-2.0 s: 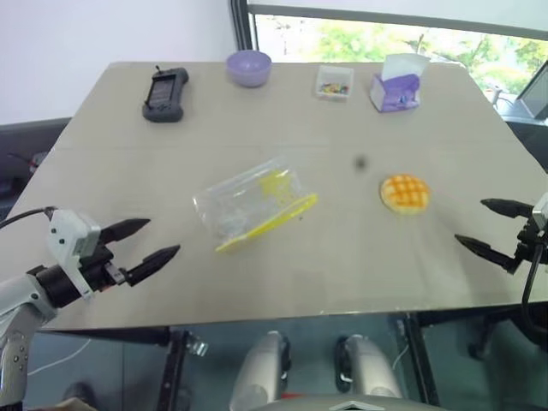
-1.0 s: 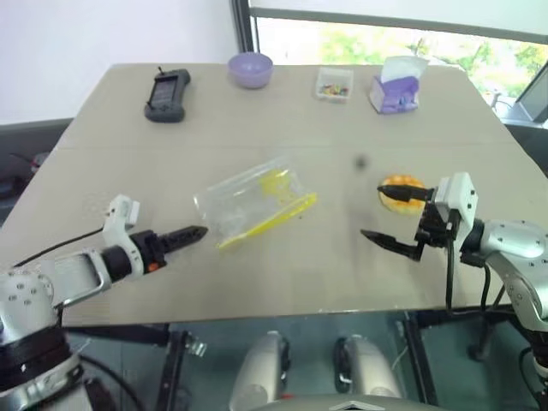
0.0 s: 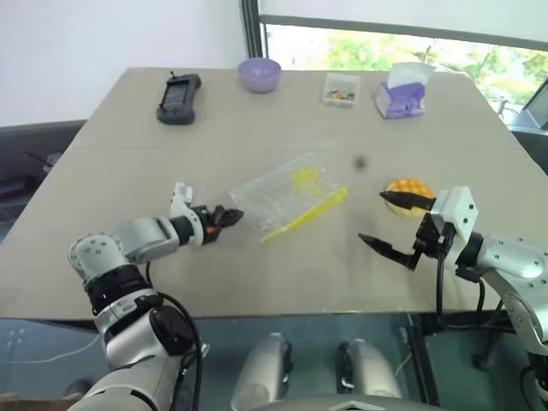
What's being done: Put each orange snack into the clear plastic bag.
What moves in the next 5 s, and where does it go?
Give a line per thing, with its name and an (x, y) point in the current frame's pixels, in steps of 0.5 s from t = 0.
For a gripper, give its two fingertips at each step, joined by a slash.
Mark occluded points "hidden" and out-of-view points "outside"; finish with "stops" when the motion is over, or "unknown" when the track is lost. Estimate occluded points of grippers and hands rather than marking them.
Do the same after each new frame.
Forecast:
left gripper: (241, 212)/(244, 213) (234, 210)/(236, 212) (232, 214)/(235, 216) (240, 209)/(233, 221) (245, 208)/(237, 225) (250, 206)/(243, 224) (245, 211)/(246, 216) (220, 208)/(238, 218) (227, 199)/(233, 221) (226, 201)/(237, 225) (239, 220)/(235, 229)
right gripper: (379, 193)/(358, 234) (373, 192)/(352, 232) (372, 191)/(351, 230) (370, 192)/(350, 232) (369, 193)/(349, 232) (369, 192)/(348, 232) (368, 191)/(348, 231) (367, 192)/(347, 231) (367, 193)/(346, 232) (364, 195)/(344, 234) (362, 197)/(341, 237)

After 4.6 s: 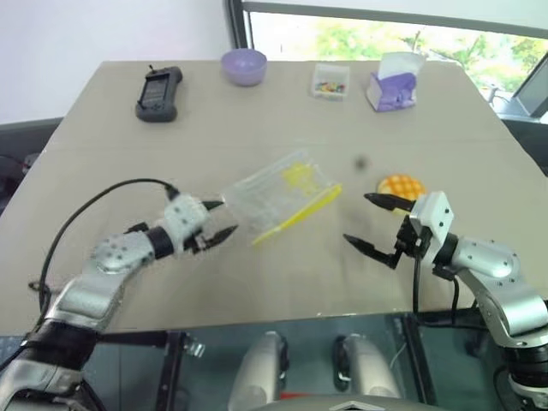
clear plastic bag with yellow zipper: (281, 195) (281, 193) (288, 193) (293, 192) (299, 189) (304, 183) (303, 175) (301, 167) (294, 163) (283, 170) (278, 173)
left gripper: (224, 202)/(238, 225) (242, 224)/(234, 230) (256, 212)/(247, 225) (265, 204)/(257, 220) (266, 202)/(261, 210) (266, 199)/(264, 201) (266, 184)/(264, 187) (265, 170)/(263, 172) (263, 164)/(264, 169) (265, 173)/(281, 192) (269, 177)/(283, 199)
right gripper: (364, 195)/(343, 235) (361, 198)/(341, 237) (360, 201)/(340, 242) (359, 204)/(338, 247) (368, 197)/(347, 240) (372, 192)/(352, 231) (359, 185)/(347, 213) (347, 177)/(341, 195) (335, 172)/(333, 179) (328, 169)/(326, 172) (324, 164)/(322, 167)

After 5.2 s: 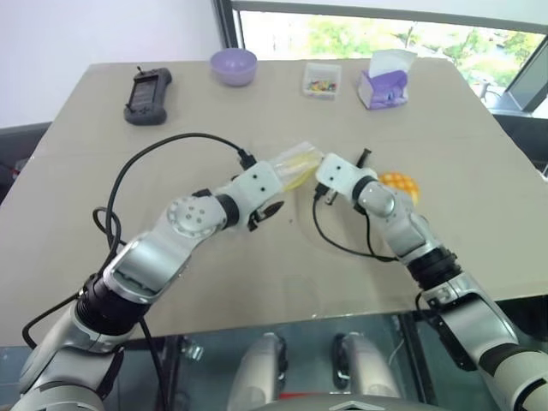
clear plastic bag with yellow zipper: (277, 175) (277, 174) (278, 170) (279, 166) (282, 165) (286, 168) (281, 170) (276, 162) (275, 154) (279, 153) (288, 153)
round orange snack bun: (396, 191) (396, 191) (396, 191) (395, 192) (396, 191) (395, 191) (391, 190) (392, 191) (391, 191) (387, 191) (370, 171)
left gripper: (271, 178)/(284, 201) (272, 181)/(278, 195) (268, 178)/(270, 180) (261, 172)/(263, 174) (269, 173)/(270, 176) (280, 187)/(281, 190) (267, 178)/(269, 181) (253, 169)/(254, 171) (247, 158)/(248, 161) (251, 158)/(253, 160) (257, 156)/(259, 158)
right gripper: (322, 162)/(320, 165) (324, 162)/(322, 166) (328, 161)/(326, 164) (318, 160)/(316, 164) (294, 164)/(292, 172) (296, 163)/(297, 182) (304, 161)/(296, 181) (326, 138)/(309, 173) (385, 159)/(361, 177) (397, 182)/(378, 191) (381, 166)/(370, 169)

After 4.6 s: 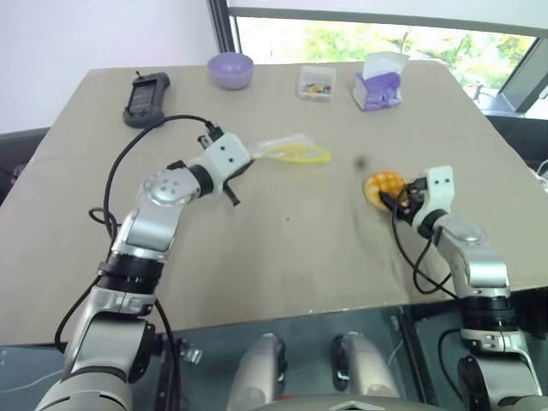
clear plastic bag with yellow zipper: (280, 153) (290, 152) (303, 155) (290, 160) (289, 164) (285, 169) (274, 167) (287, 164) (300, 162) (298, 177) (295, 167)
round orange snack bun: (386, 191) (366, 166) (316, 170) (311, 178) (321, 183) (325, 180) (320, 189) (319, 185) (319, 180) (320, 186) (316, 172)
left gripper: (253, 158)/(254, 160) (259, 156)/(260, 158) (270, 151)/(271, 153) (273, 177)/(275, 180) (265, 181)/(266, 184) (271, 182)/(274, 185) (277, 177)/(278, 181) (281, 174)/(283, 178) (285, 170)/(287, 175) (288, 190)/(290, 194) (289, 185)/(291, 189)
right gripper: (397, 184)/(379, 193) (377, 161)/(368, 164) (326, 164)/(318, 166) (319, 172)/(311, 175) (333, 173)/(322, 181) (340, 170)/(328, 176) (333, 181)/(322, 187) (332, 178)/(322, 182) (331, 175)/(323, 176) (332, 177)/(321, 182) (329, 167)/(321, 173)

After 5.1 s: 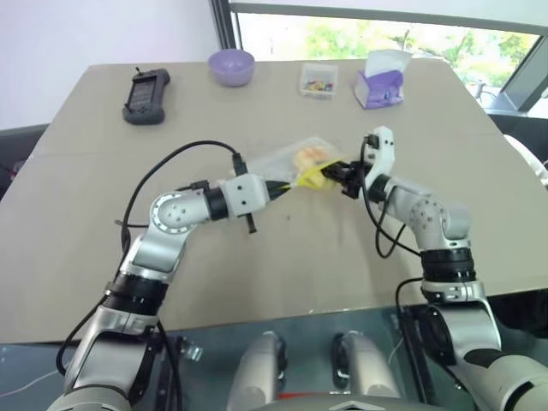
clear plastic bag with yellow zipper: (295, 164) (298, 169) (298, 168) (297, 164) (297, 162) (301, 160) (309, 160) (319, 110) (317, 157) (317, 194) (319, 191)
round orange snack bun: (314, 168) (312, 173) (309, 176) (304, 176) (305, 173) (316, 170) (332, 169) (336, 109) (337, 162) (338, 204) (337, 205)
left gripper: (289, 183)/(291, 187) (293, 172)/(295, 175) (285, 159)/(287, 163) (276, 147)/(278, 151) (277, 144)/(280, 147) (277, 140)/(280, 144) (277, 135)/(279, 139) (276, 110)/(278, 114) (279, 154)/(281, 158) (282, 187)/(283, 192) (287, 177)/(289, 181)
right gripper: (328, 164)/(320, 170) (328, 163)/(313, 169) (340, 161)/(316, 178) (352, 170)/(330, 205) (343, 171)/(326, 195) (347, 164)/(339, 176) (363, 146)/(357, 155) (372, 106)/(370, 111) (370, 162)/(366, 174) (373, 202)/(364, 227) (311, 164)/(303, 196)

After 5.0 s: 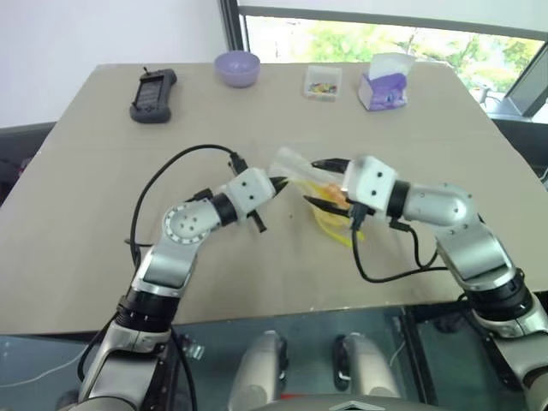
clear plastic bag with yellow zipper: (319, 191) (319, 188) (319, 188) (320, 187) (319, 187) (319, 188) (319, 188) (319, 188) (318, 187) (320, 183) (320, 178)
round orange snack bun: (337, 205) (337, 205) (337, 204) (340, 200) (338, 203) (336, 204) (336, 204) (336, 204) (336, 201) (335, 191) (331, 182)
left gripper: (287, 177)/(289, 181) (292, 173)/(293, 176) (291, 171)/(292, 175) (290, 170)/(291, 175) (289, 171)/(290, 175) (288, 172)/(290, 176) (288, 172)/(289, 176) (288, 172)/(290, 175) (286, 172)/(288, 176) (284, 168)/(285, 172) (279, 164)/(280, 168)
right gripper: (311, 164)/(303, 196) (290, 171)/(288, 193) (292, 166)/(291, 187) (293, 170)/(293, 178) (292, 166)/(290, 183) (291, 166)/(289, 180) (290, 169)/(289, 177) (291, 171)/(290, 176) (299, 175)/(299, 180) (325, 176)/(324, 182) (354, 176)/(353, 182)

